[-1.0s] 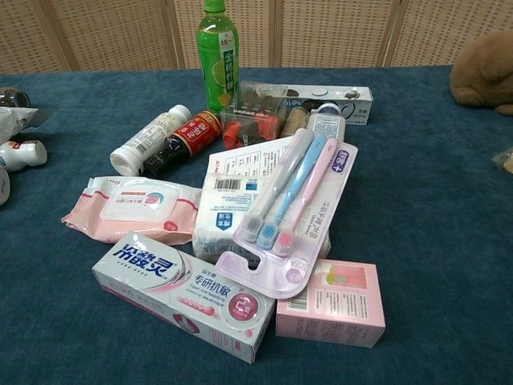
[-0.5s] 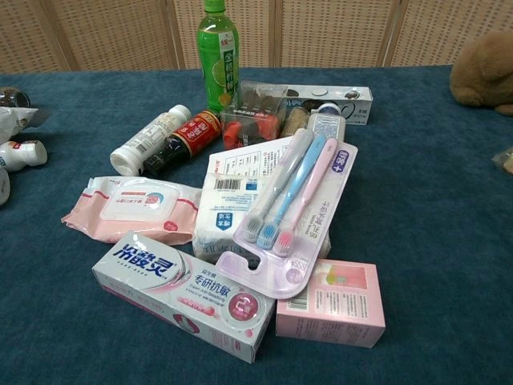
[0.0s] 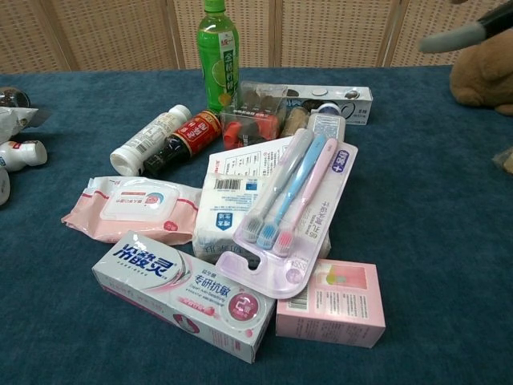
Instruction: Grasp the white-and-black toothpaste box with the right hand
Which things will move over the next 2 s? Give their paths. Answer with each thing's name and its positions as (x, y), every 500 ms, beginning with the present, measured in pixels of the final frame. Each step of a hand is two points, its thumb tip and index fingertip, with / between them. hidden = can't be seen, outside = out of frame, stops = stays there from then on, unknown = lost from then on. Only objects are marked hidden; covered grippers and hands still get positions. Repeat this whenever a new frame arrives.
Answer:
white-and-black rectangular box: (317, 104) (317, 104) (317, 104) (316, 105) (336, 90)
five-fingered robot hand: (421, 46)/(449, 0) (352, 85)/(347, 38) (350, 106)/(343, 61) (351, 123)/(346, 83) (373, 114)/(373, 75)

